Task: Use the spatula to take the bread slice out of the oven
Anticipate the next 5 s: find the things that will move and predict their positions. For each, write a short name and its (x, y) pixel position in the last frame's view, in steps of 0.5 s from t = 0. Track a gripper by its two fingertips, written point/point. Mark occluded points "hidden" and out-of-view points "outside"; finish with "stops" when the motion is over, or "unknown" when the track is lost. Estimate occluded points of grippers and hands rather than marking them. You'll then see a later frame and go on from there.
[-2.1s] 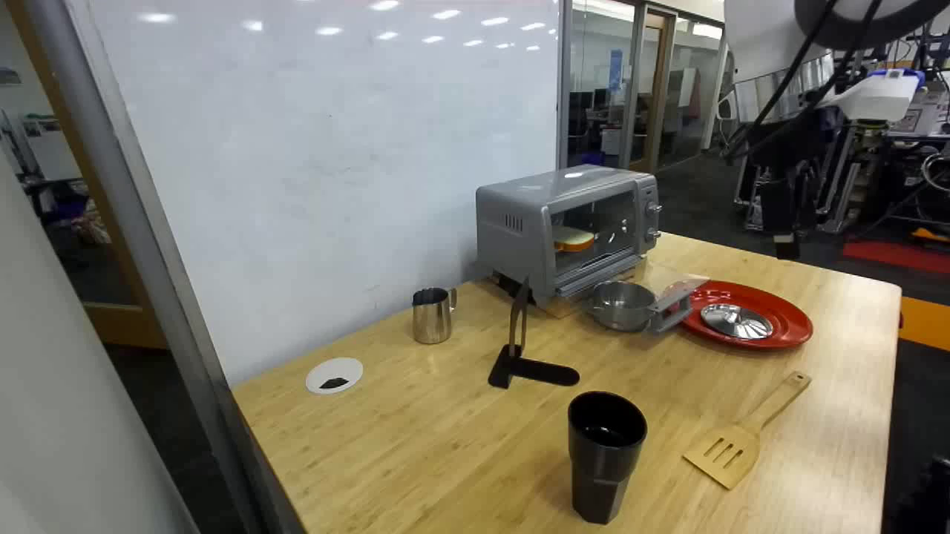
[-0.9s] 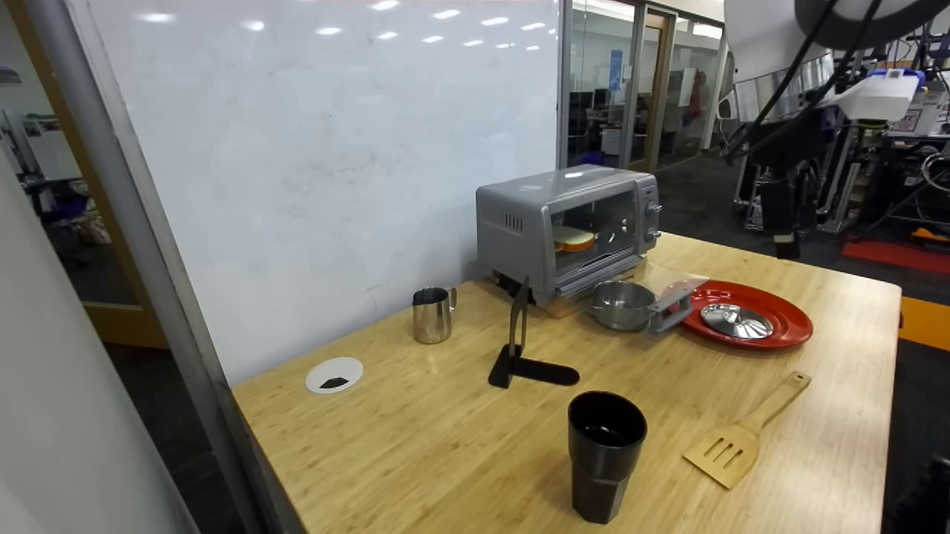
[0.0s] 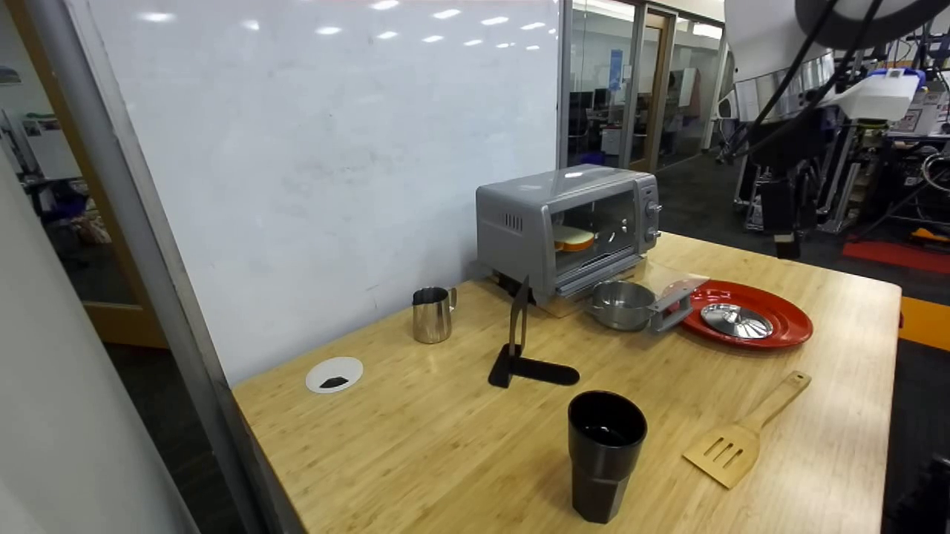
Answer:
gripper: (805, 229)/(790, 256) (752, 252)/(761, 296) (704, 283)/(724, 338) (703, 282)/(723, 337) (703, 282)/(723, 337) (697, 276)/(730, 330) (705, 253)/(753, 295) (720, 280)/(777, 315) (754, 300)/(819, 332) (762, 302)/(826, 333) (766, 313)/(834, 344)

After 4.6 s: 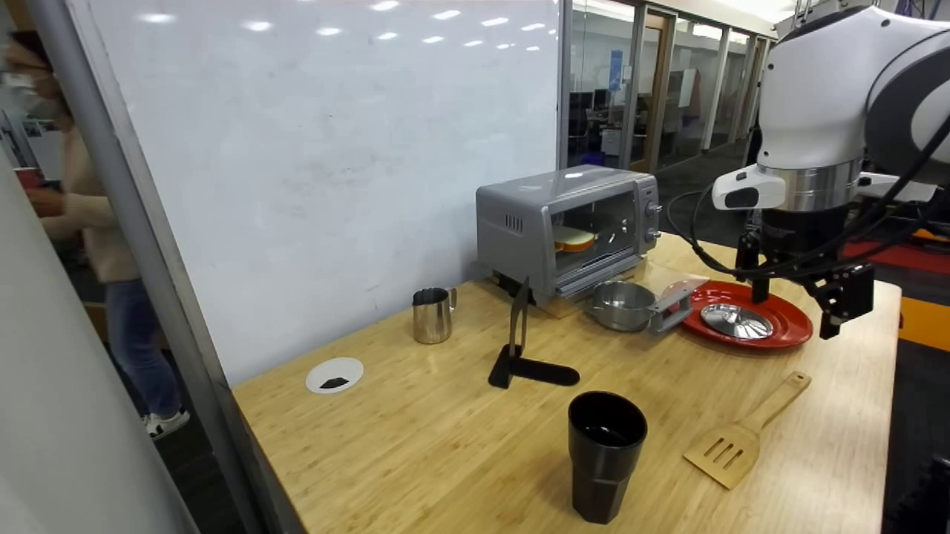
wooden slotted spatula: (744, 435) (744, 435) (744, 435) (744, 435) (744, 435) (744, 435) (744, 435) (744, 435) (741, 432) (730, 414) (713, 371)
gripper: (762, 302)/(826, 333) (770, 316)/(837, 347) (782, 322)/(845, 354) (789, 327)/(853, 358) (789, 335)/(852, 366) (773, 353)/(835, 386) (765, 368)/(827, 403) (769, 377)/(814, 404) (786, 391)/(805, 402) (781, 386)/(797, 397) (774, 367)/(789, 377)

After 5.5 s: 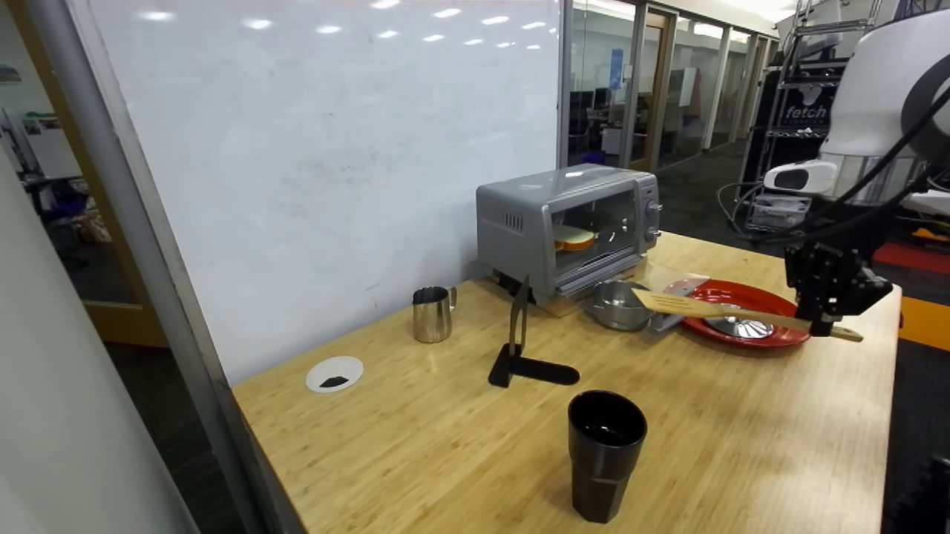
wooden slotted spatula: (733, 313) (744, 258) (730, 237) (708, 236) (690, 243) (672, 249) (653, 254) (647, 255) (643, 255) stops
gripper: (804, 324)/(818, 334) (816, 276)/(822, 282) (789, 253)/(785, 257) (759, 252)/(751, 255) (736, 256)/(727, 259) (718, 261)/(710, 264) (704, 263)/(696, 266) (699, 262)/(691, 265) (693, 266)/(685, 269) (687, 264)/(679, 268) (686, 262)/(679, 266)

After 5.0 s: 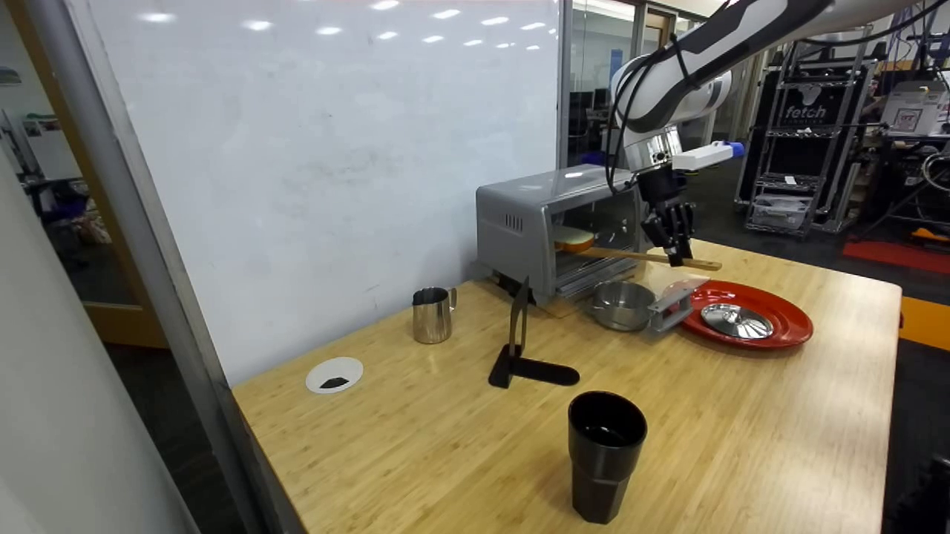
wooden slotted spatula: (637, 255) (634, 257) (629, 256) (623, 252) (623, 253) (622, 254) (620, 253) (613, 251) (607, 251) (603, 248) (599, 242)
bread slice: (568, 239) (568, 239) (568, 237) (566, 234) (566, 235) (566, 236) (564, 235) (560, 234) (557, 233) (554, 230) (551, 226)
gripper: (686, 262)/(679, 266) (684, 267)/(677, 271) (675, 264)/(668, 268) (667, 261)/(660, 265) (666, 261)/(660, 266) (665, 263)/(659, 267) (663, 264)/(657, 268) (656, 261)/(650, 265) (651, 260)/(644, 264) (646, 257)/(640, 261) (641, 250)/(635, 254)

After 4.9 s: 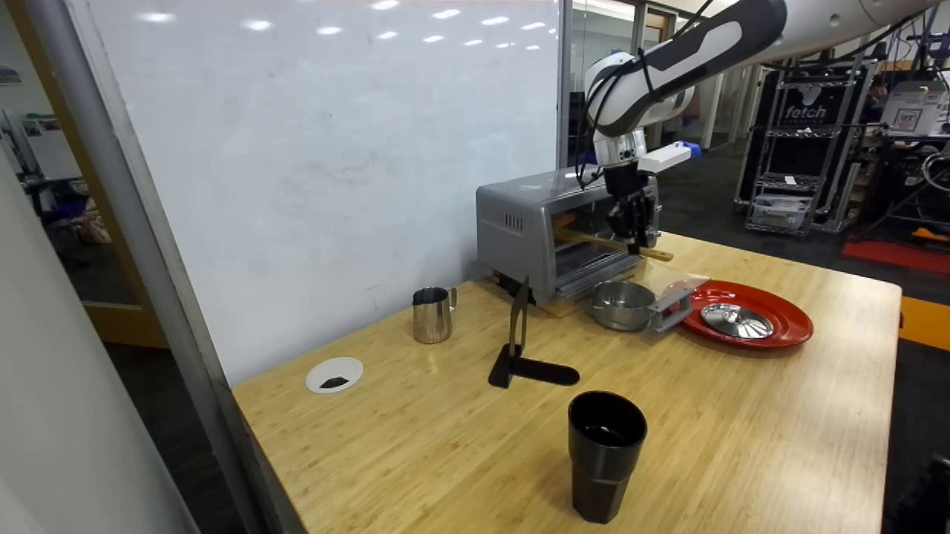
wooden slotted spatula: (600, 242) (597, 245) (594, 245) (592, 243) (589, 242) (588, 243) (585, 243) (581, 244) (577, 245) (582, 249) (603, 257)
gripper: (642, 251)/(636, 255) (640, 254)/(633, 259) (638, 256)/(632, 260) (635, 252)/(628, 256) (632, 250)/(625, 254) (631, 252)/(625, 256) (628, 253)/(621, 257) (621, 255)/(615, 259) (611, 256)/(605, 260) (625, 263)/(619, 267) (647, 269)/(642, 273)

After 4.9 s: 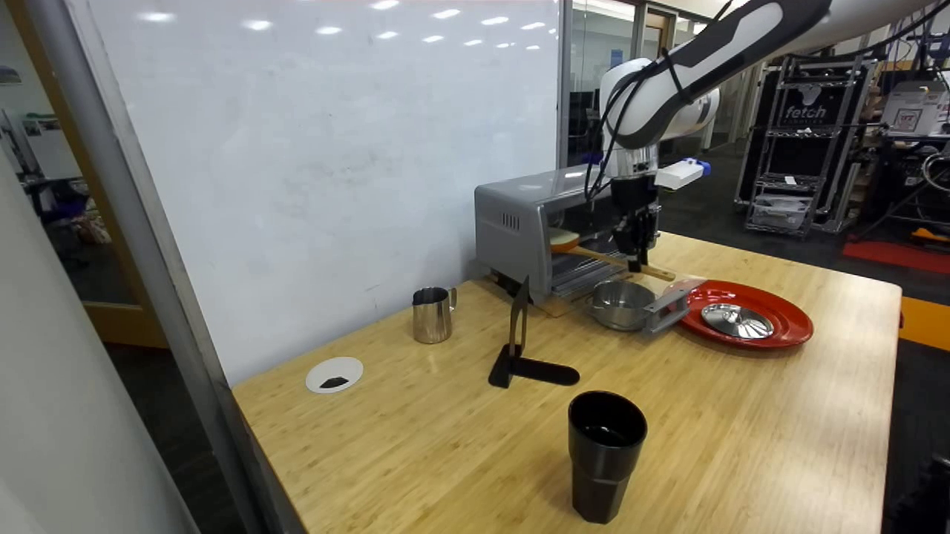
wooden slotted spatula: (598, 257) (617, 259) (635, 264) (656, 271) (683, 279) (712, 290) (740, 300) (761, 323) (753, 337) (734, 351) (706, 361)
bread slice: (552, 237) (567, 241) (582, 247) (599, 255) (619, 263) (640, 271) (660, 279) (675, 304) (669, 321) (656, 339) (631, 349)
gripper: (642, 268)/(636, 272) (663, 270)/(658, 274) (689, 277)/(685, 281) (719, 288)/(715, 294) (752, 297)/(749, 303) (787, 307)/(786, 314) (820, 315)/(821, 323) (849, 335)/(855, 345) (840, 343)/(851, 355) (821, 355)/(833, 368) (790, 366)/(800, 378)

